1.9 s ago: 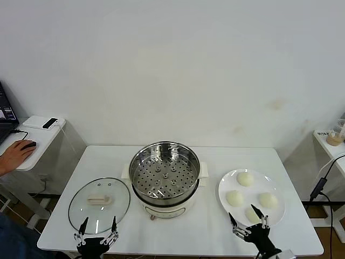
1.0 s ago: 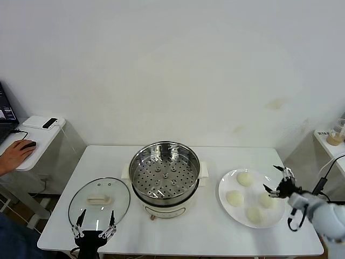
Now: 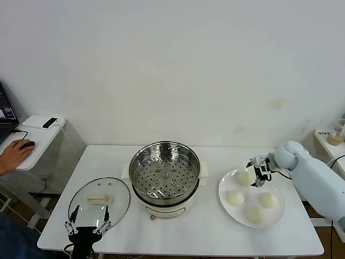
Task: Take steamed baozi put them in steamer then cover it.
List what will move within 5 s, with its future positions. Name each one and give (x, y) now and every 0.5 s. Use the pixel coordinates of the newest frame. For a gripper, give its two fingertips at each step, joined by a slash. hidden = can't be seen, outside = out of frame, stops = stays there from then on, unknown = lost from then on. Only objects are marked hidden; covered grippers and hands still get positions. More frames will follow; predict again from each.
white baozi: (245, 179) (245, 178) (245, 178) (231, 171) (207, 160) (184, 148) (167, 151) (162, 157) stops
robot's left gripper: (74, 200)/(103, 200) (74, 199)/(102, 199) (73, 198)/(102, 198) (74, 197)/(102, 197) (73, 197)/(101, 198) (70, 198)/(99, 198) (67, 199)/(95, 199) (67, 197)/(96, 197) (67, 195)/(96, 195) (69, 189)/(97, 190) (71, 186)/(99, 187)
robot's right gripper: (244, 163)/(248, 181) (242, 165)/(246, 182) (243, 168)/(245, 180) (244, 161)/(247, 173) (220, 132)/(224, 145) (178, 128)/(185, 141) (155, 146)/(166, 155) (154, 151)/(166, 156) (154, 144)/(172, 153) (187, 131)/(200, 148) (233, 155)/(242, 176)

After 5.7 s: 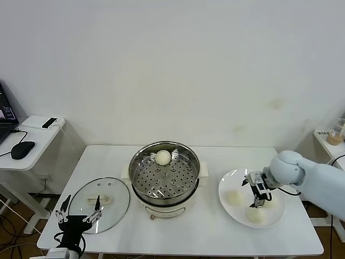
white baozi: (235, 198) (235, 197) (236, 196) (231, 183) (218, 154) (174, 148) (151, 166) (147, 170) (147, 171) stops
robot's left gripper: (66, 189)/(95, 189) (62, 189)/(90, 189) (61, 190)/(90, 189) (62, 188)/(91, 188) (63, 186)/(92, 187) (57, 184)/(87, 184) (51, 184)/(81, 183) (50, 184)/(80, 183) (54, 182)/(83, 182) (60, 180)/(89, 180) (62, 181)/(91, 181)
robot's right gripper: (240, 183)/(247, 203) (233, 183)/(239, 203) (231, 186)/(235, 201) (236, 171)/(240, 186) (215, 138)/(219, 154) (167, 139)/(170, 155) (148, 155)/(150, 170) (144, 158)/(146, 175) (149, 148)/(153, 168) (195, 143)/(202, 163) (243, 171)/(253, 193)

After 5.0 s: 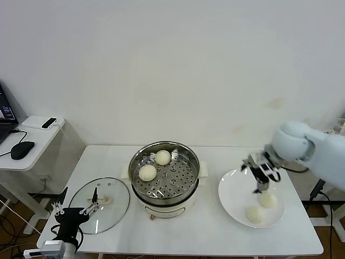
white baozi: (255, 214) (255, 214) (256, 213) (256, 212) (256, 207) (247, 179) (210, 154) (181, 161) (168, 180) (165, 186) (165, 188)
robot's left gripper: (62, 181)/(91, 181) (64, 183)/(92, 183) (60, 185)/(89, 185) (59, 185)/(88, 185) (59, 184)/(88, 184) (58, 183)/(88, 183) (53, 184)/(83, 183) (45, 185)/(77, 184) (41, 186)/(73, 184) (41, 185)/(73, 183) (41, 182)/(73, 181)
robot's right gripper: (243, 171)/(253, 193) (255, 195)/(266, 218) (252, 198)/(261, 220) (252, 201)/(260, 220) (253, 201)/(259, 217) (245, 167)/(251, 182) (203, 135)/(209, 150) (163, 156)/(175, 169) (156, 175)/(171, 183) (154, 180)/(174, 189) (160, 157)/(179, 169)

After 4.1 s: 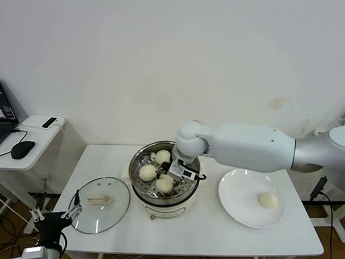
white baozi: (268, 200) (268, 200) (268, 200) (268, 200) (268, 200) (268, 200) (268, 199) (268, 198) (264, 185) (232, 166) (194, 148)
robot's left gripper: (41, 186)/(73, 184) (41, 185)/(73, 183) (42, 182)/(74, 180) (47, 178)/(78, 177) (49, 179)/(80, 178) stops
robot's right gripper: (156, 177)/(172, 185) (154, 179)/(175, 187) (166, 149)/(184, 163) (212, 141)/(222, 160) (249, 161)/(257, 181) (266, 178)/(273, 197) (265, 184)/(272, 204) (264, 188)/(269, 203) (261, 175)/(266, 189) (227, 139)/(231, 153) (190, 138)/(193, 152)

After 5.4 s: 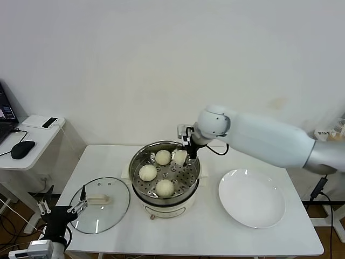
white baozi: (182, 158) (179, 163) stops
robot's left gripper: (48, 179)/(79, 179) (47, 179)/(78, 178) (46, 179)/(77, 179) (49, 178)/(80, 177) (53, 179)/(83, 179) (51, 176)/(80, 181) (69, 175)/(85, 187) (89, 185)/(93, 198) (93, 187)/(94, 200) (92, 180)/(92, 193) (95, 174)/(94, 186)
robot's right gripper: (180, 147)/(181, 162) (178, 153)/(179, 167) (178, 147)/(179, 167) (179, 138)/(177, 159) (180, 124)/(169, 145) (236, 126)/(214, 138) (271, 151)/(246, 155) (288, 163)/(262, 164) (297, 171)/(270, 170) (296, 178)/(269, 176) (297, 180)/(270, 178)

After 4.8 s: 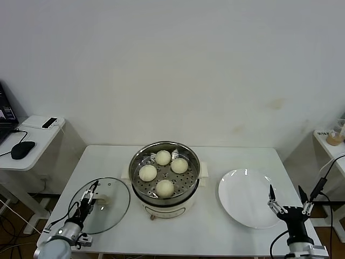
glass lid with cream handle: (99, 206) (99, 206) (96, 204) (82, 199) (64, 183) (93, 173) (129, 164) (151, 164) (162, 166) (165, 168) (165, 169)
robot's left gripper: (94, 175)/(93, 188) (94, 176)/(94, 185) (94, 179)/(94, 181) (81, 174)/(81, 175) (54, 157)/(54, 159) (82, 143)/(83, 144) (119, 137)/(120, 139) (148, 137)/(148, 139) (156, 138)/(157, 140) (159, 141)/(159, 143) (159, 141)/(160, 145)
robot's right gripper: (297, 179)/(270, 178) (296, 180)/(269, 179) (293, 179)/(266, 178) (290, 176)/(263, 176) (287, 176)/(260, 177) (276, 177)/(250, 180) (266, 177)/(241, 181) (259, 179)/(235, 184) (257, 180)/(233, 185) stops

